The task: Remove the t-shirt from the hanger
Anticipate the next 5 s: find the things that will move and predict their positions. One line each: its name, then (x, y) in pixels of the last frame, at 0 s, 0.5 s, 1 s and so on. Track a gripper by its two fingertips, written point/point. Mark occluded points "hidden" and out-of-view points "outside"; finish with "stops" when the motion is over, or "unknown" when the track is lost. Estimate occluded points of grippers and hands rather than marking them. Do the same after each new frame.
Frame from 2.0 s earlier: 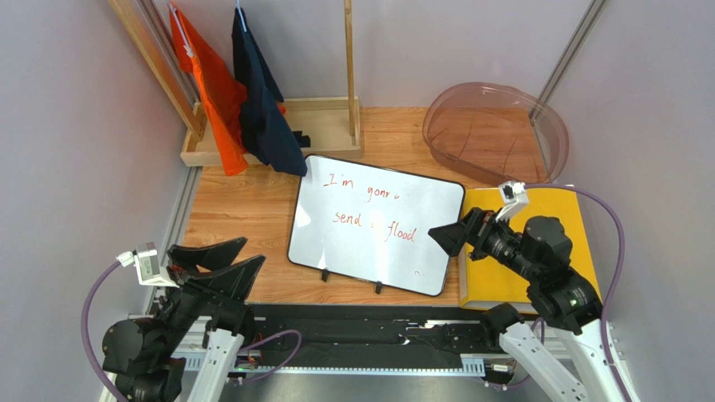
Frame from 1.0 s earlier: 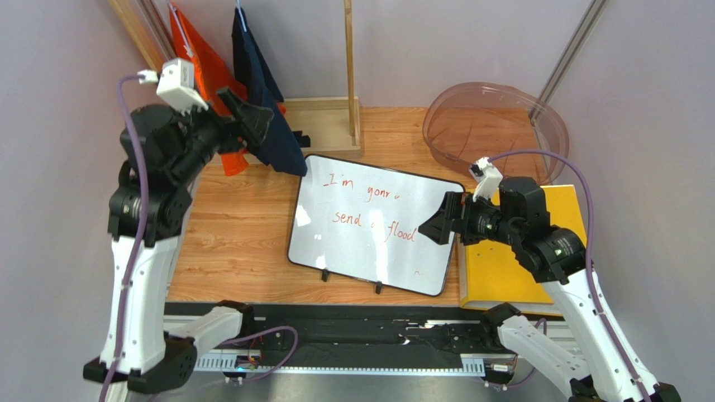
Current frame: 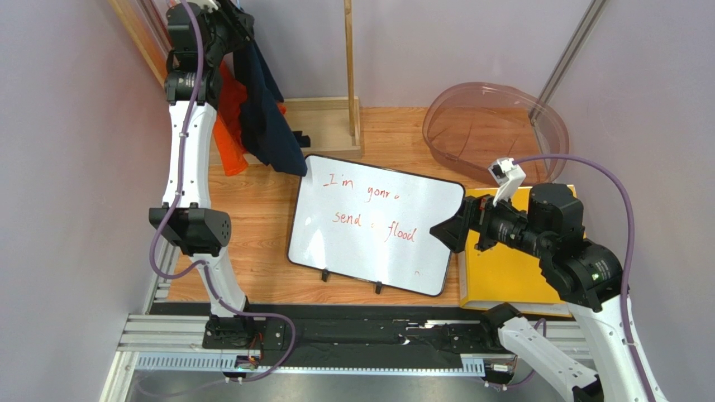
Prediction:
navy t-shirt: (266, 107) (266, 108) (260, 109) (250, 109) (234, 141) (227, 171) (248, 172) (258, 167) stops
light blue wire hanger: (246, 39) (246, 39) (237, 34) (224, 35) (202, 64) (202, 76) (251, 84) (271, 97) (274, 101) stops
robot's left gripper: (235, 23)/(251, 16) (250, 18)/(250, 18) (234, 17)/(234, 17) (215, 13)/(215, 13) (178, 64)/(178, 64) (189, 73)/(189, 73) (244, 79)/(244, 79) (264, 95)/(264, 95) (265, 96)/(265, 96) stops
robot's right gripper: (431, 230)/(458, 220) (437, 229)/(466, 220) (439, 229)/(468, 220) (438, 230)/(466, 221) (426, 225)/(451, 216) (399, 192)/(422, 187) (346, 137)/(372, 130) (289, 98)/(311, 88) (270, 85)/(294, 72) (265, 73)/(288, 62) (263, 76)/(267, 74)

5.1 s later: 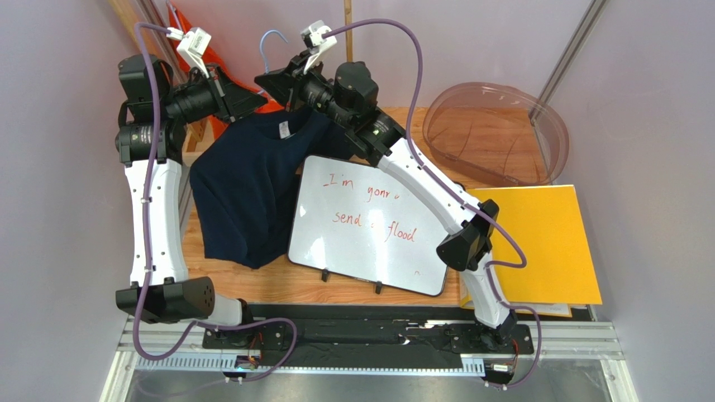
navy t-shirt: (257, 170) (267, 167) (282, 160) (294, 150) (294, 151) (289, 153) (287, 149) (285, 149) (278, 155) (262, 180) (252, 197)
light blue wire hanger: (276, 105) (289, 106) (308, 100) (321, 87) (323, 93) (324, 94) (326, 87) (325, 84) (301, 86) (273, 111) (305, 100)
robot's left gripper: (268, 99)/(268, 99) (228, 113)/(251, 114) (197, 137)/(229, 134) (213, 160)/(236, 155) (225, 147)/(236, 145) (209, 149)/(209, 149) (178, 155)/(178, 155) (179, 155)/(179, 155) (196, 139)/(196, 139) (177, 127)/(177, 127) (194, 132)/(207, 127)
robot's right gripper: (264, 75)/(264, 75) (280, 76)/(281, 76) (299, 72)/(300, 71) (314, 55)/(315, 55) (314, 62)/(315, 62) (322, 65)/(323, 65) (344, 57)/(345, 57) (359, 57)/(360, 57) (322, 52)/(323, 53) (286, 75)/(286, 75) (331, 46)/(332, 46)

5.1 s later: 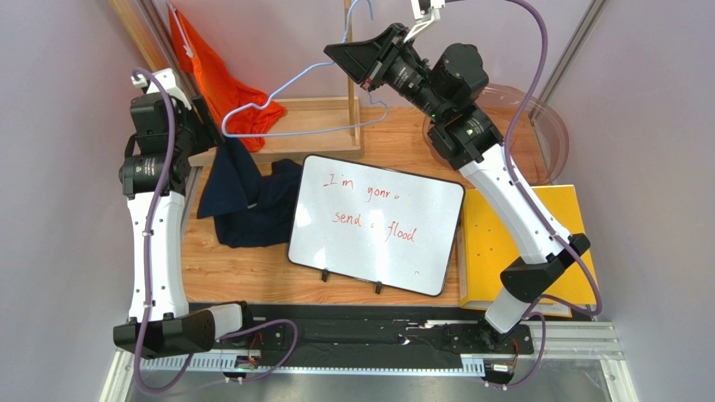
light blue wire hanger: (312, 97) (332, 140) (352, 182) (355, 186) (349, 177) (347, 173) (341, 149) (328, 105) (302, 57) (295, 29) (318, 29)
robot's left gripper: (192, 136)/(217, 128) (223, 117)/(248, 118) (323, 163)/(327, 170) (342, 187)/(342, 194) (338, 208)/(338, 212) (338, 208)/(338, 208) (330, 170)/(330, 170) (326, 139)/(326, 139) (290, 76)/(290, 76) (287, 36)/(287, 36) (310, 39)/(310, 39)
robot's right gripper: (332, 47)/(333, 47) (332, 97)/(333, 96) (350, 135)/(351, 134) (347, 145)/(348, 143) (339, 133)/(339, 131) (337, 134)/(337, 133) (341, 123)/(366, 100) (411, 104)/(445, 105) (418, 131)/(451, 131) (432, 134)/(465, 133) (436, 136)/(469, 136)

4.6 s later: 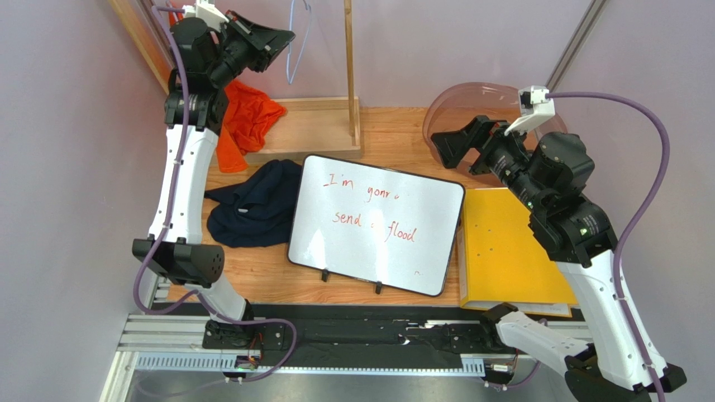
navy t-shirt: (255, 207) (255, 207) (255, 207) (255, 207) (255, 207) (255, 207) (255, 207) (257, 206) (258, 206) (248, 203) (240, 183)
light blue wire hanger: (298, 25) (326, 31) (333, 33) (337, 33) stops
robot's left gripper: (292, 33)/(292, 33) (319, 41)/(319, 41) (330, 47)/(330, 47) (318, 61)/(325, 54) (268, 160)/(281, 156) (237, 233)/(260, 210) (243, 231)/(258, 206) (245, 224)/(258, 199) (253, 217)/(254, 215) (236, 202)/(236, 202) (223, 167)/(223, 167)
robot's right gripper: (435, 135)/(468, 134) (435, 138)/(469, 137) (436, 140)/(469, 140) (432, 146)/(464, 144) (419, 166)/(451, 166) (412, 176)/(443, 174) (407, 182)/(437, 178) (397, 197)/(425, 189) (407, 204)/(434, 194) (402, 205)/(430, 196) (388, 204)/(414, 194)

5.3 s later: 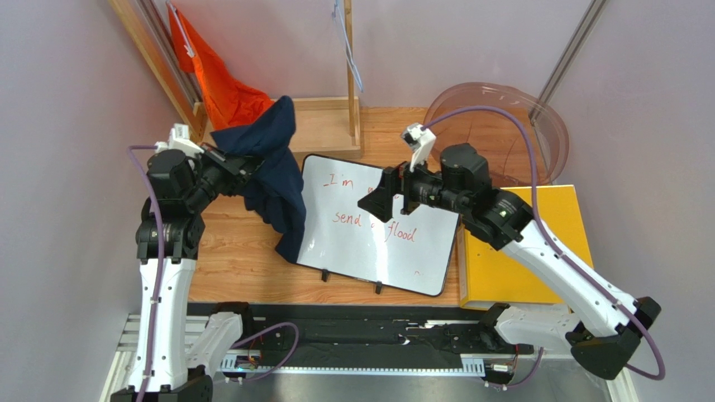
navy t-shirt: (268, 169) (301, 179) (307, 185) (300, 182) (348, 166) (462, 95) (501, 80) (489, 116) (481, 140) stops
robot's left gripper: (261, 159)/(261, 159) (284, 162)/(284, 162) (295, 162)/(295, 162) (299, 166)/(299, 165) (295, 173)/(298, 167) (278, 183)/(285, 183) (260, 192)/(271, 194) (257, 194)/(269, 196) stops
robot's right gripper: (358, 204)/(382, 188) (301, 205)/(321, 176) (283, 187)/(304, 162) (294, 180)/(295, 178) (341, 163)/(344, 161) (455, 93)/(458, 92) (510, 44)/(513, 44) (491, 105)/(494, 106) (487, 136)/(489, 138) (481, 134)/(508, 149) (474, 118)/(511, 127)

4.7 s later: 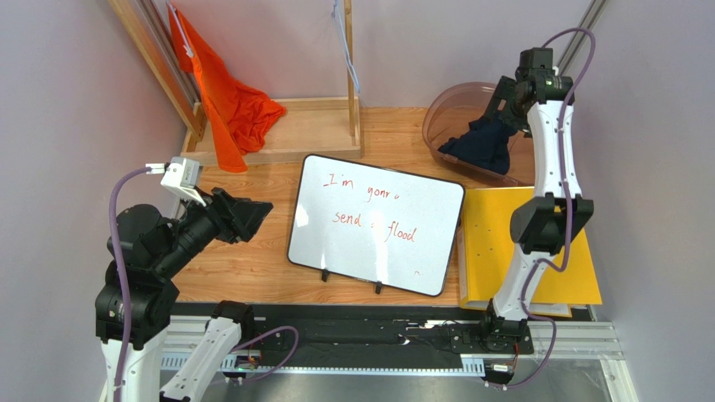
orange t-shirt: (227, 98) (227, 98) (227, 98) (227, 98) (227, 99) (226, 101) (221, 112) (212, 103) (203, 94) (195, 107) (225, 145)
light blue wire hanger: (188, 45) (188, 45) (188, 45) (188, 45) (188, 45) (183, 43) (179, 50) (171, 36) (163, 28) (154, 45) (203, 83)
robot's left gripper: (252, 199)/(271, 202) (257, 189)/(276, 190) (210, 110)/(231, 97) (172, 68)/(191, 54) (183, 84)/(199, 73) (200, 79)/(200, 79) (180, 62)/(180, 62) (165, 43)/(165, 43) (159, 19)/(159, 19) (139, 56)/(139, 56) (181, 120)/(181, 120)
robot's right gripper: (493, 122)/(526, 134) (426, 159)/(464, 157) (389, 192)/(423, 177) (406, 193)/(441, 178) (408, 196)/(443, 181) (408, 200)/(442, 185) (397, 203)/(430, 188) (390, 204)/(422, 188) (390, 203)/(422, 188) (385, 203)/(417, 188) (356, 196)/(385, 181)

